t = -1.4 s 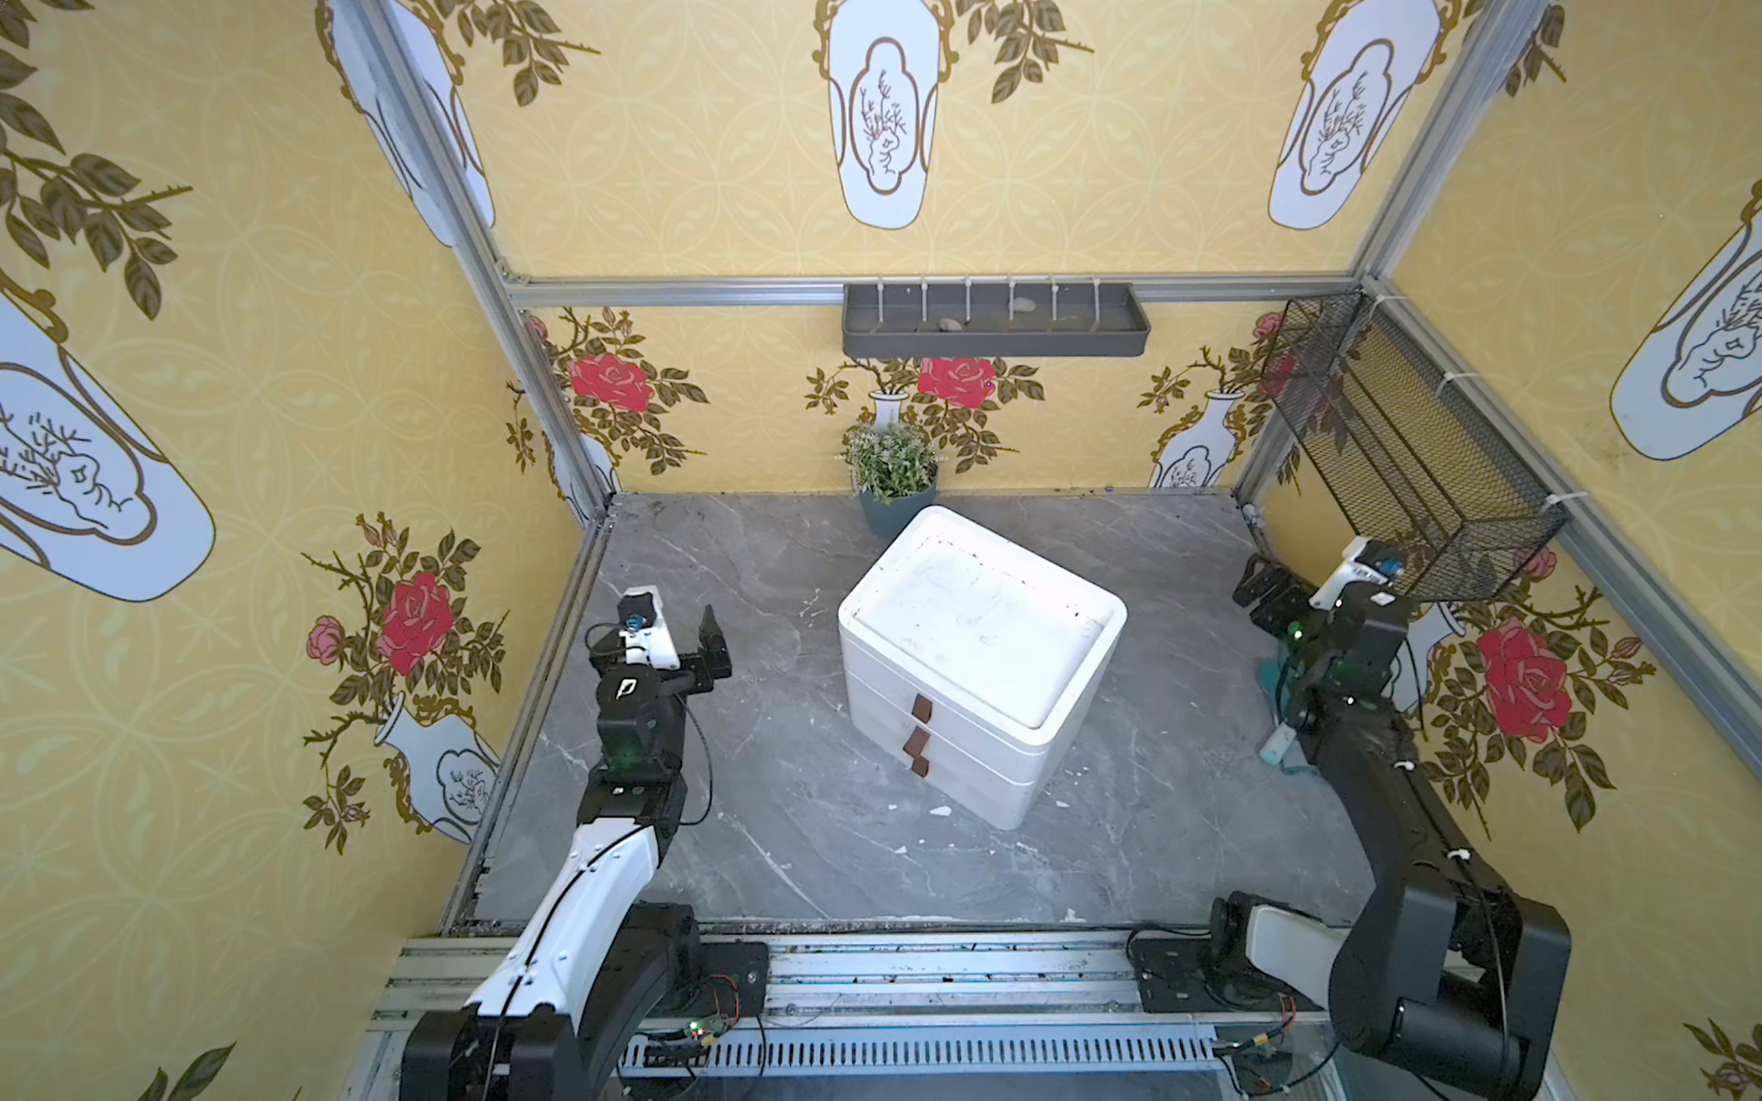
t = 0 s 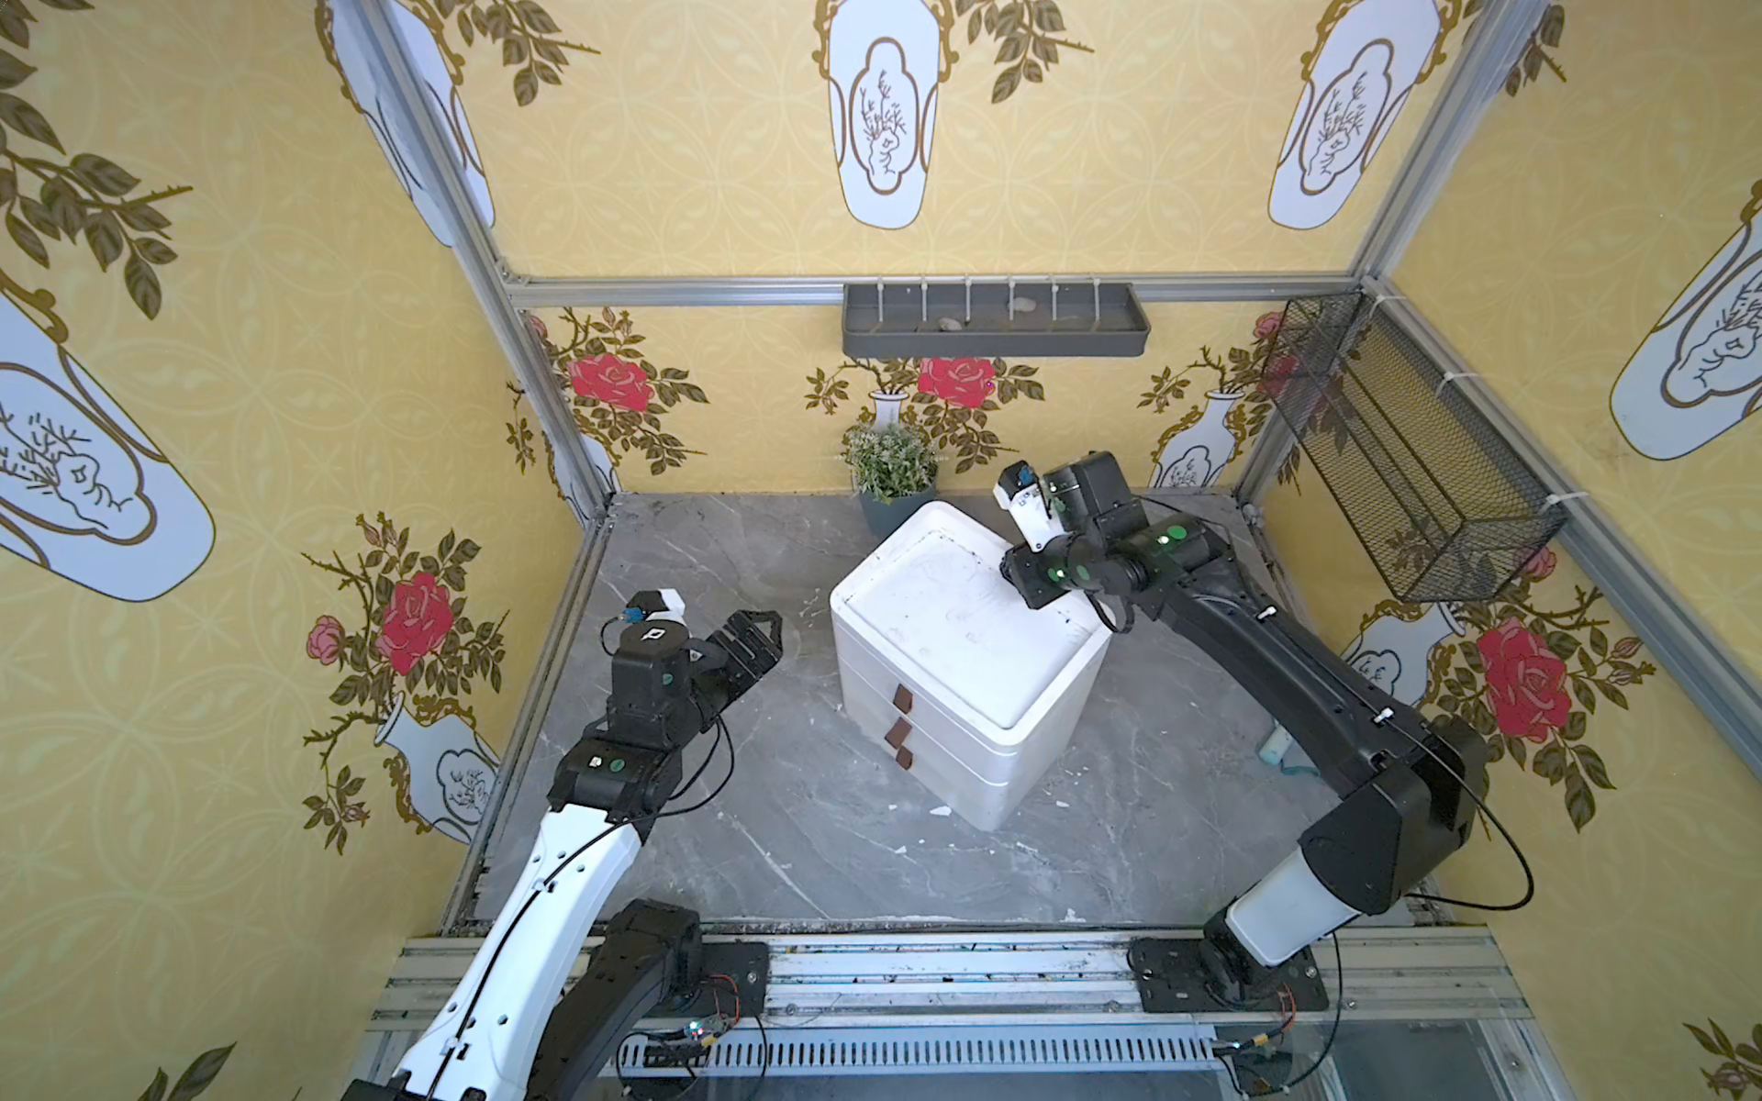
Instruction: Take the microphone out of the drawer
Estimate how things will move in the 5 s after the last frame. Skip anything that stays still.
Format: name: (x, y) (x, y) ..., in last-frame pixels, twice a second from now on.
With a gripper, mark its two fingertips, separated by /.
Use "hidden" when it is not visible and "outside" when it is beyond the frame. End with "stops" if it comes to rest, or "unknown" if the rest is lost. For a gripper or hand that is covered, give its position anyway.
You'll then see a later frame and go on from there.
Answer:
white drawer cabinet: (969, 658) (988, 645) (1006, 632) (1021, 622) stops
white drawer with brown tab: (964, 644) (979, 631) (995, 619) (1008, 608) (1008, 608) (1008, 608) (999, 610) (957, 618) (914, 626) (900, 626) (900, 625)
white drawer with brown tab: (961, 680) (977, 666) (992, 652) (1005, 641) stops
left gripper: (774, 614)/(779, 644) (827, 612)/(829, 641) (880, 610)/(879, 638) (923, 608)/(920, 634) (926, 605)/(924, 625) (928, 602)/(928, 616) (921, 602)/(921, 610) (875, 612)/(875, 621) (830, 623)/(830, 631) (800, 618)/(805, 638) (801, 590)/(805, 617)
right gripper: (1008, 562)/(1024, 592) (1034, 558)/(1047, 589) (1061, 554)/(1069, 586) (1082, 550)/(1087, 584) stops

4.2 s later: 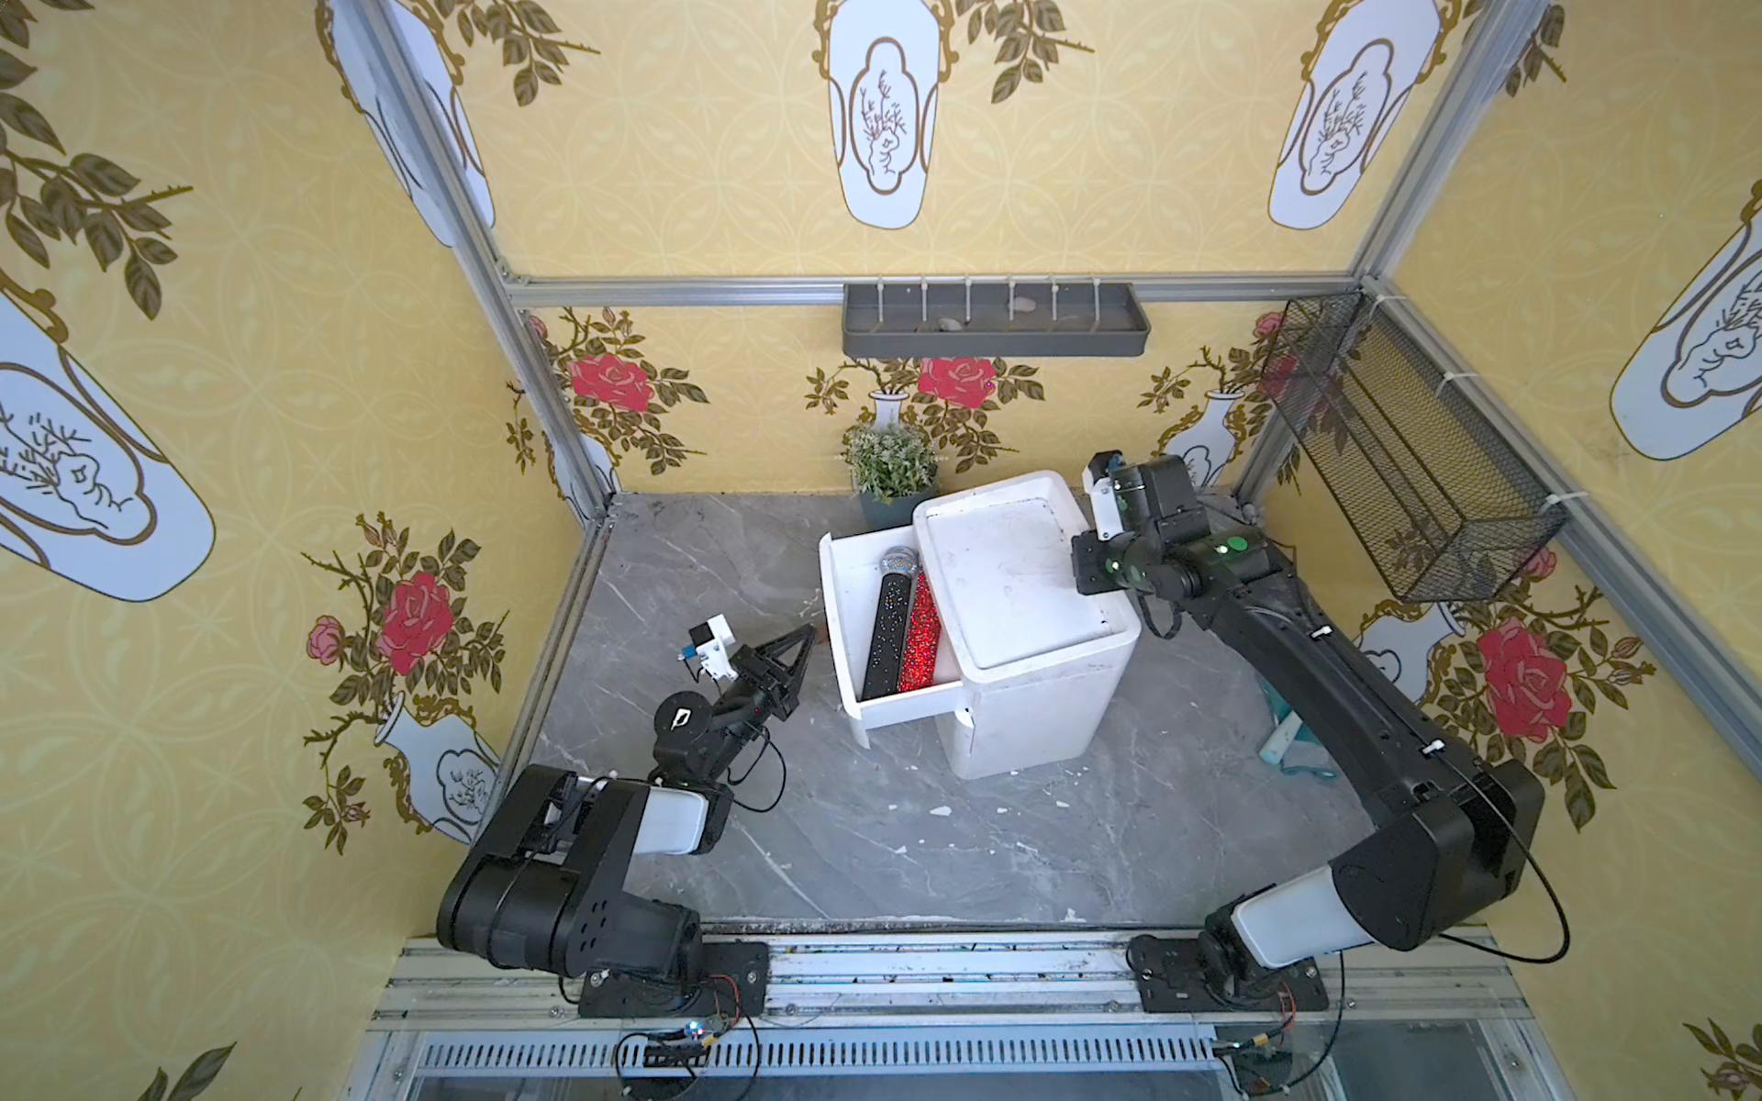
black glitter microphone: (889, 622) (886, 619) (886, 619) (886, 619) (886, 619) (886, 619) (886, 619) (884, 617) (879, 610) (852, 609) (793, 617)
left gripper: (815, 625)/(815, 633) (790, 614)/(798, 641) (808, 574)/(810, 600) (858, 559)/(858, 590) (886, 575)/(900, 590) (884, 593)/(908, 593) (880, 604)/(907, 604) (876, 607)/(903, 608) (871, 598)/(896, 599) (843, 594)/(868, 596) (781, 601)/(807, 599)

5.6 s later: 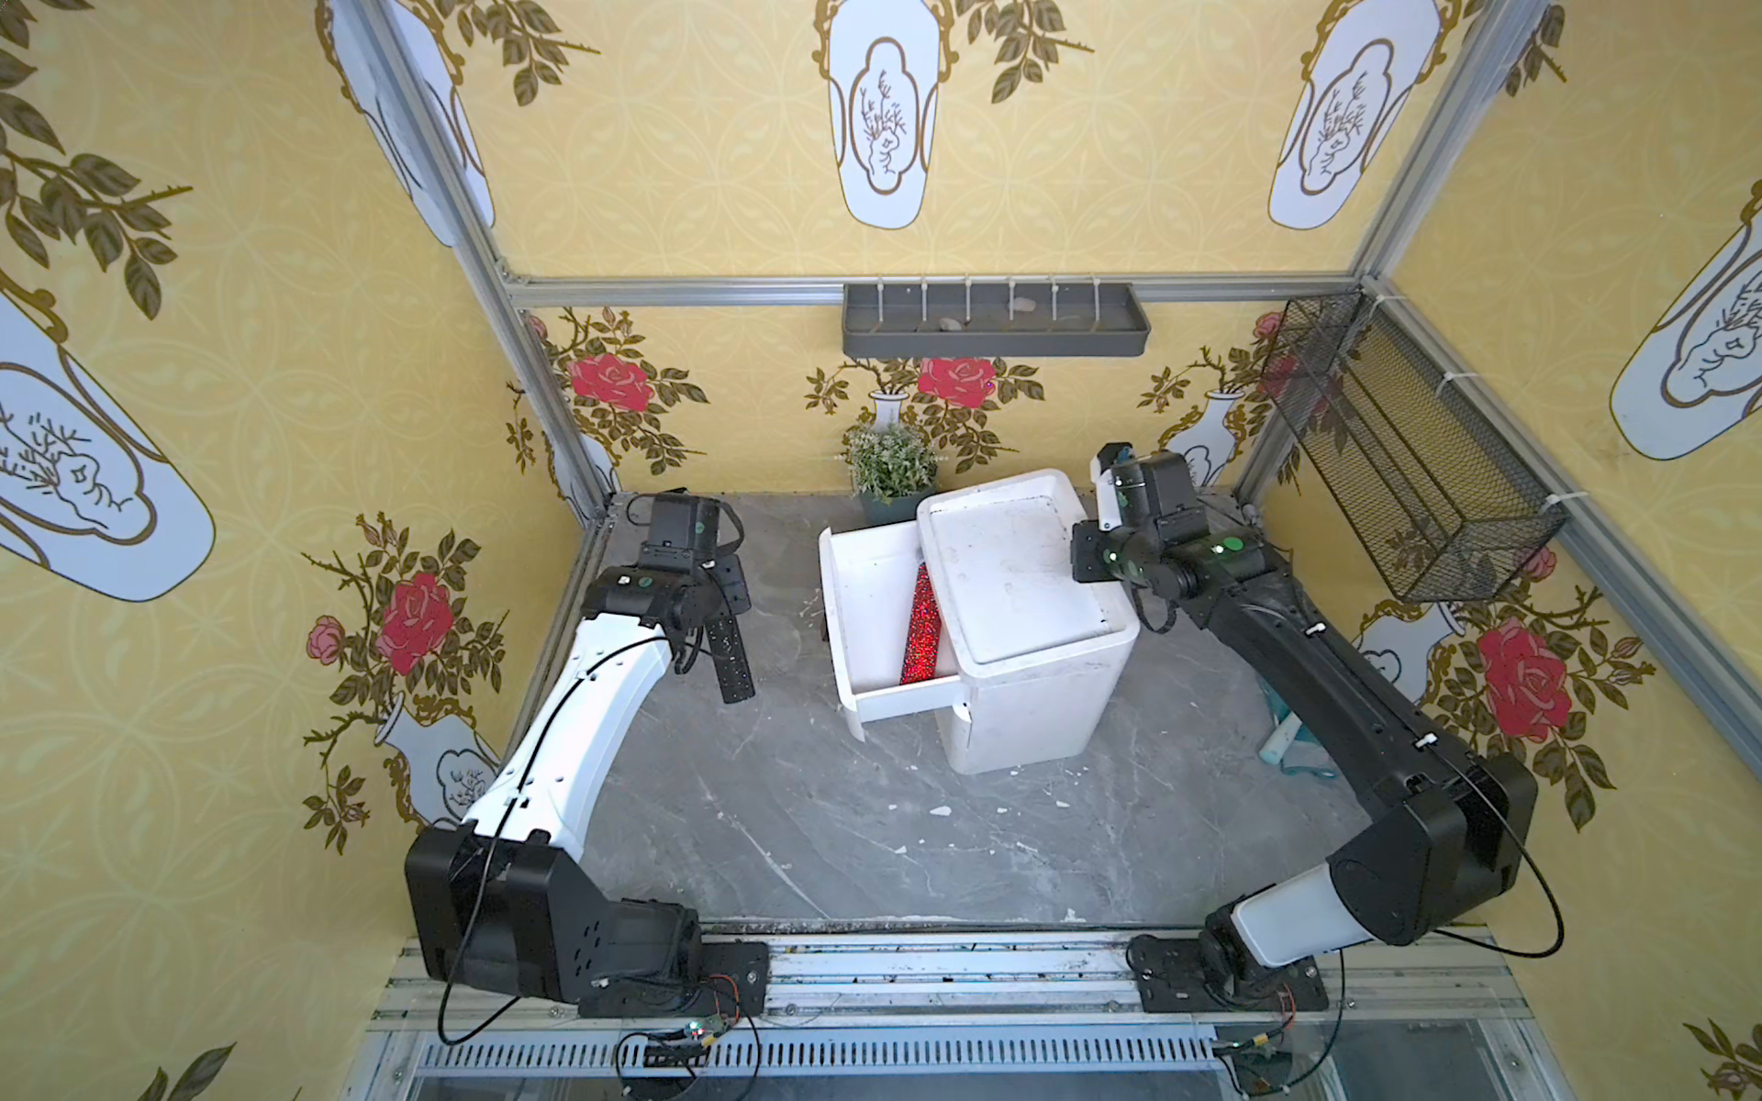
black glitter microphone: (721, 628) (746, 680) (763, 702) stops
left gripper: (708, 608)/(735, 603) (732, 661)/(760, 655) (749, 683)/(776, 677) (751, 663)/(780, 655) (753, 644)/(783, 634) (802, 595)/(814, 619) (875, 568)/(876, 608) (905, 588)/(914, 617) (905, 603)/(923, 622) (901, 614)/(927, 626) (898, 625)/(931, 630)

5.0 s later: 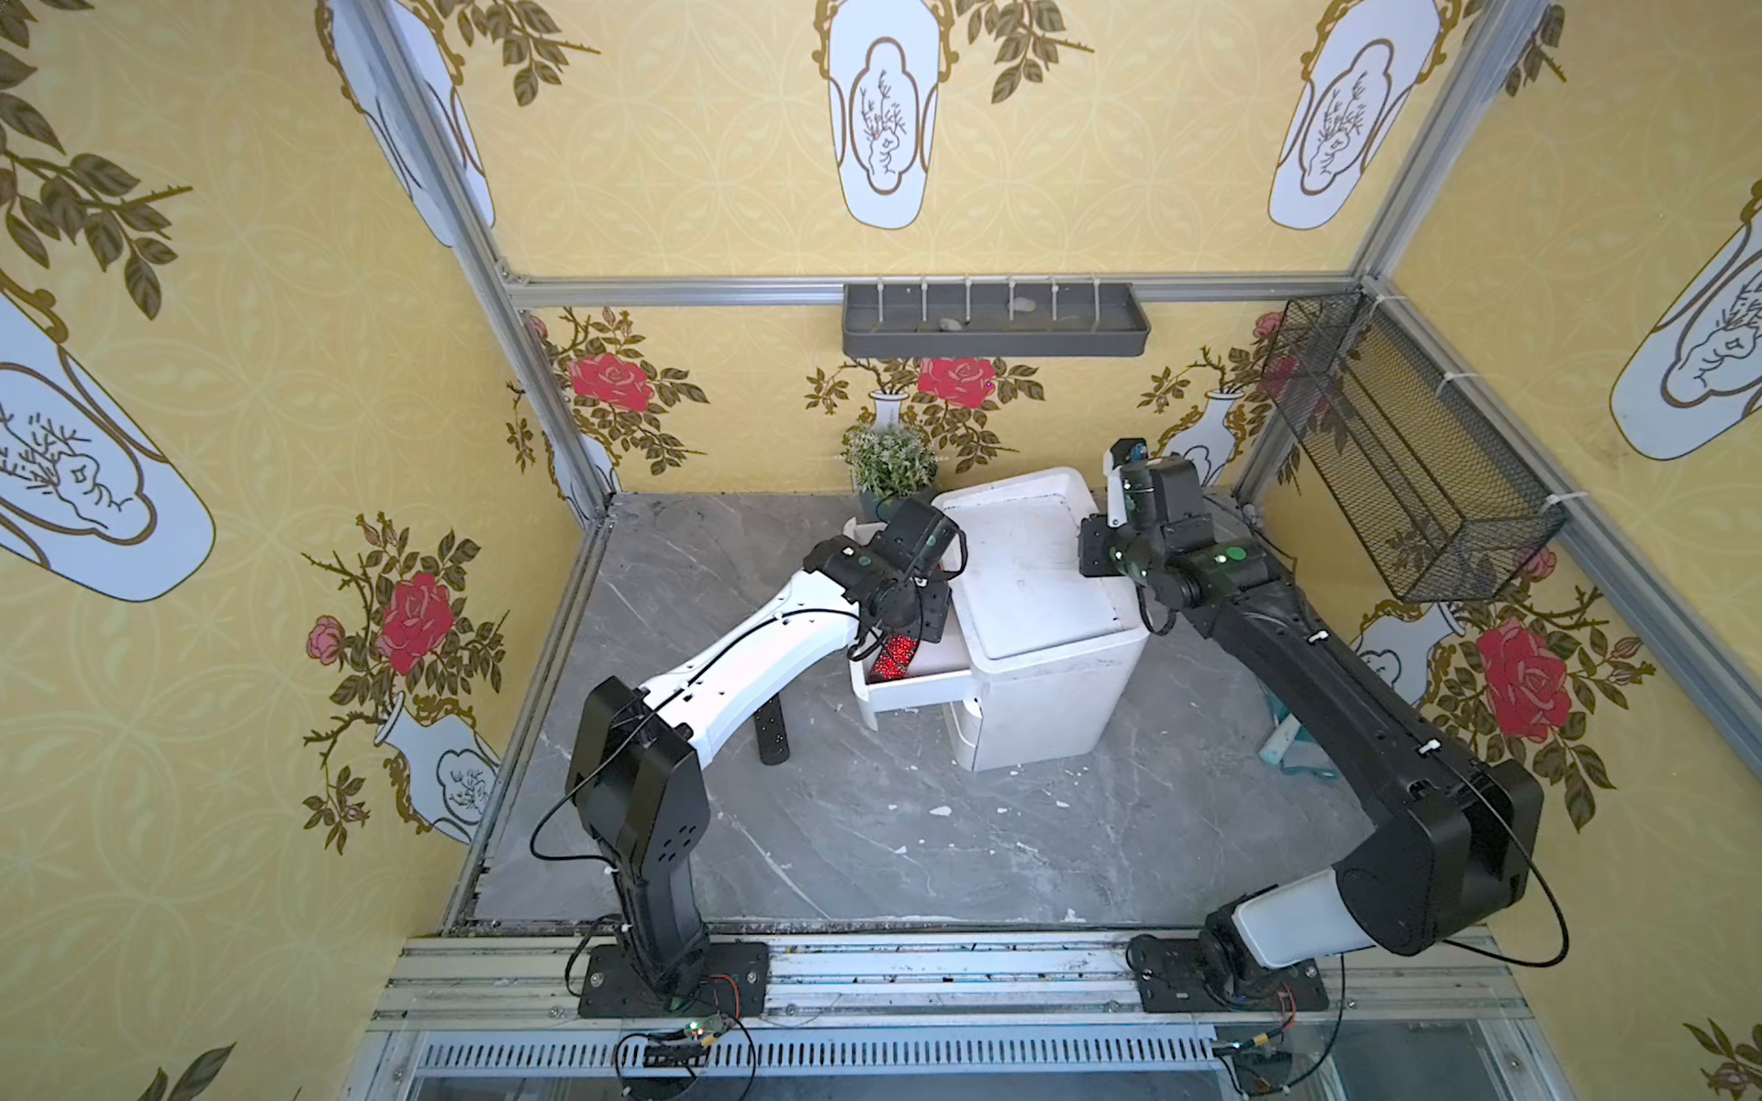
red glitter microphone: (914, 611) (917, 611) (915, 609) (903, 598) (889, 573) (854, 539) (732, 562) (717, 642) (719, 686) stops
left gripper: (898, 625)/(931, 630) (903, 633)/(931, 636) (901, 629)/(928, 632) (889, 621)/(917, 623) (876, 600)/(906, 603) (842, 578)/(876, 578) (727, 597)/(760, 589) (711, 664)/(740, 656) (711, 701)/(739, 694) stops

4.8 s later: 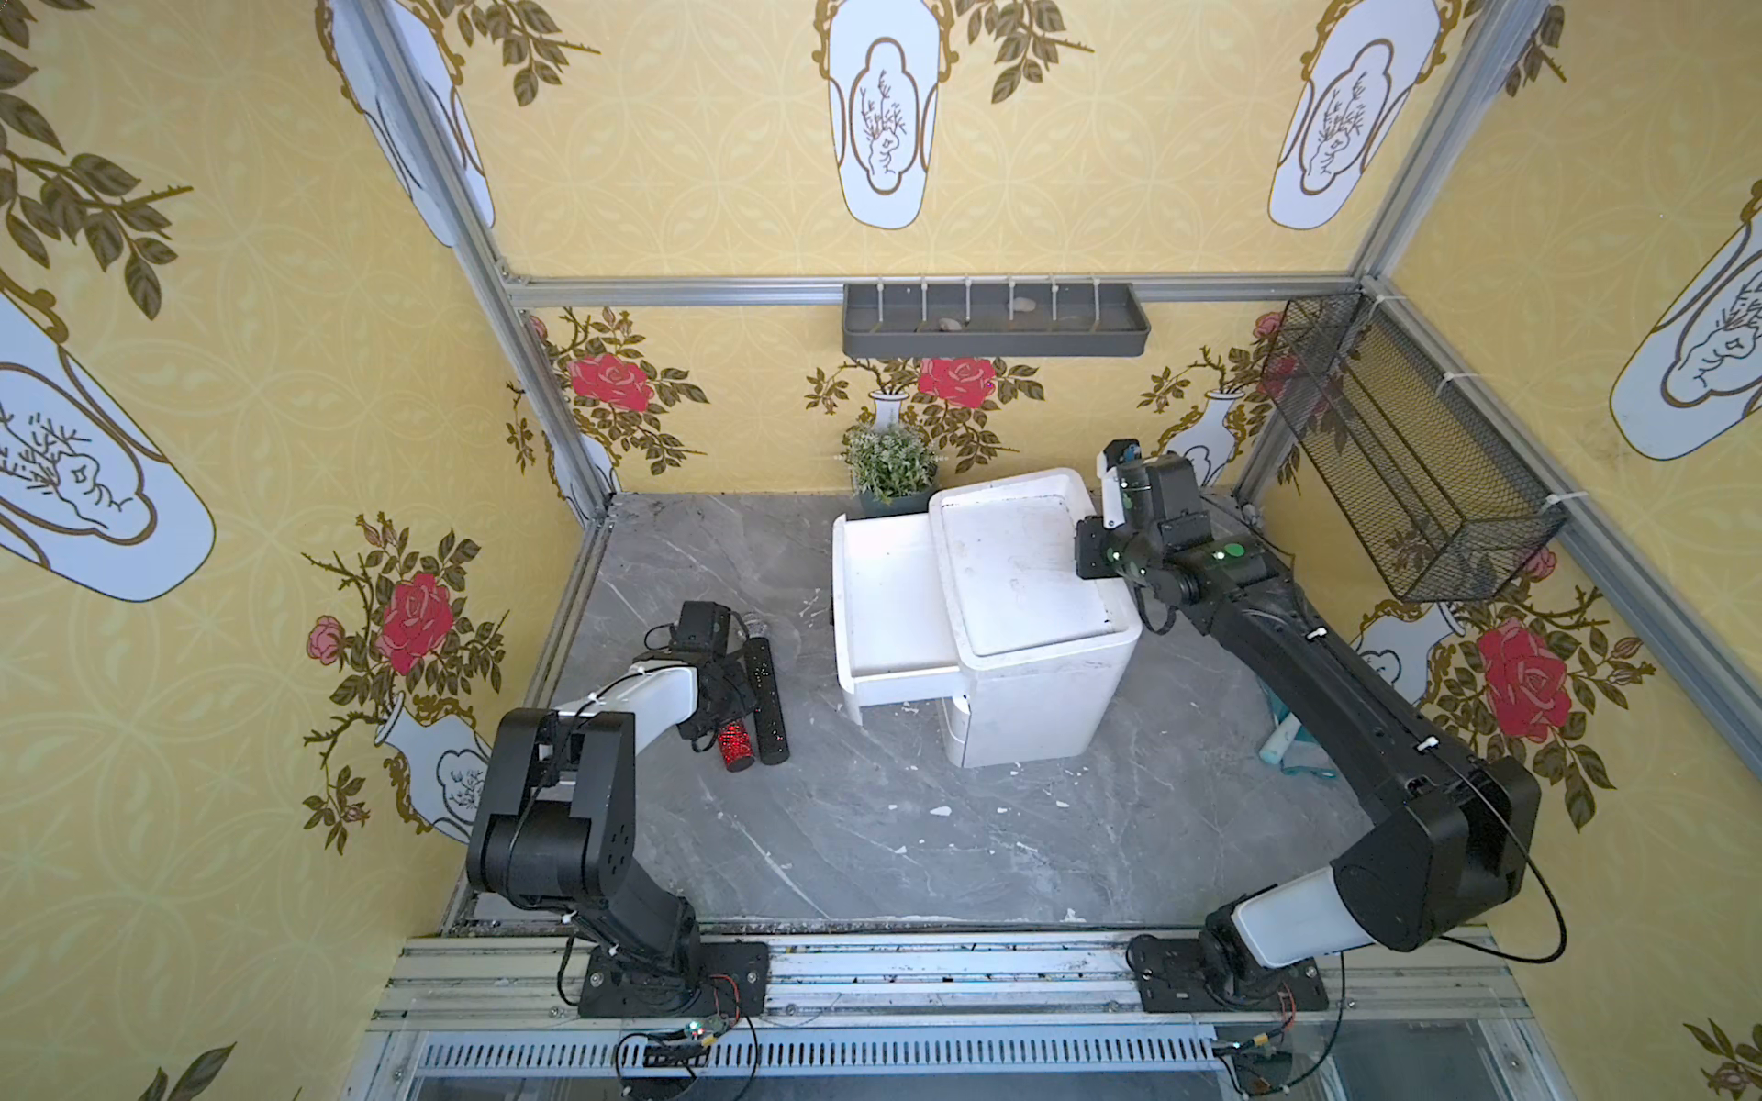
white drawer with brown tab: (908, 611) (908, 611) (908, 611) (908, 611) (935, 609) (966, 606) (1010, 603) stops
left gripper: (710, 713)/(749, 702) (705, 699)/(743, 683) (727, 658)/(746, 647) (815, 603)/(815, 611) (853, 597)/(853, 606) (886, 595)/(886, 603) (933, 592)/(933, 600) (918, 603)/(915, 613) (902, 613)/(896, 626) (892, 622)/(884, 637) (906, 619)/(900, 644)

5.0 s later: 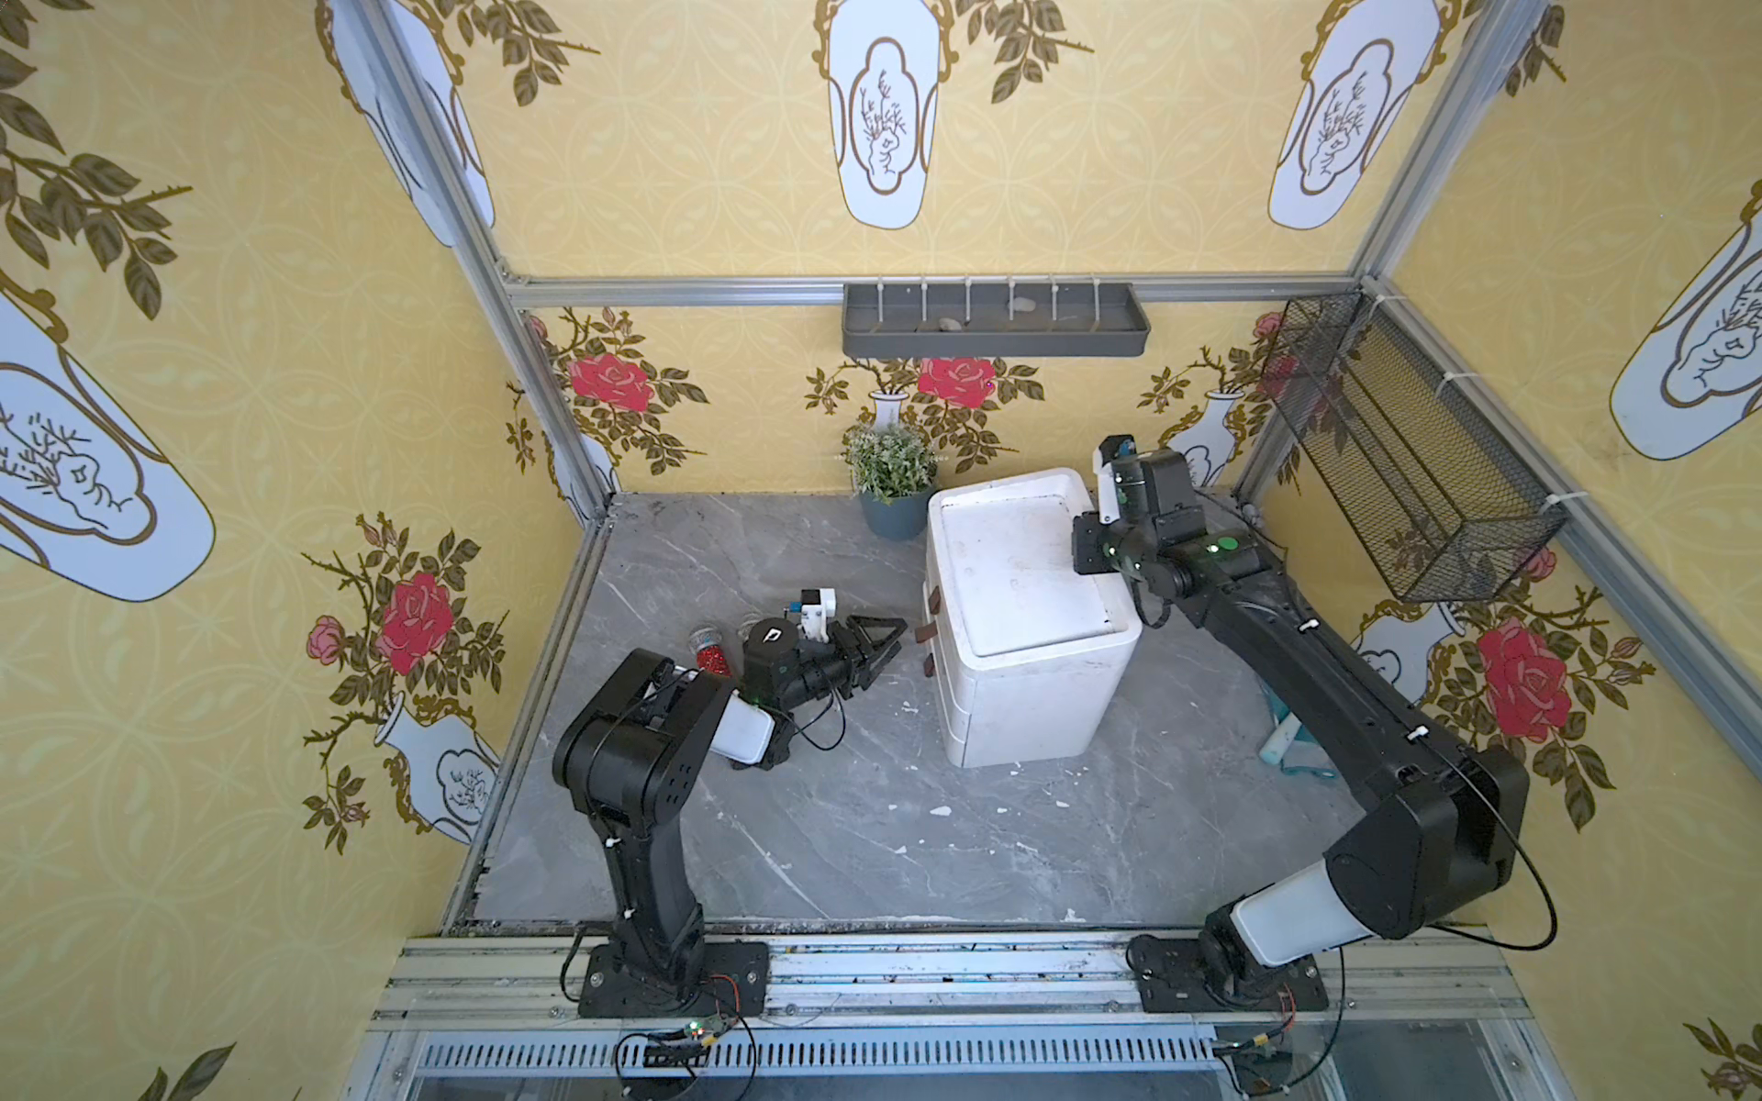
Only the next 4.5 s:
white drawer with brown tab: (1010, 636) (1010, 636) (1010, 636) (1009, 636) (989, 638) (958, 642) (931, 645) (916, 648) stops
left gripper: (906, 619)/(900, 644) (921, 615)/(915, 639) (927, 618)/(925, 634) (929, 623)/(929, 632) (909, 628)/(908, 636) (878, 633)/(876, 641) (851, 639)/(848, 647) (834, 643)/(832, 651) (824, 641)/(823, 656) (820, 630)/(818, 658)

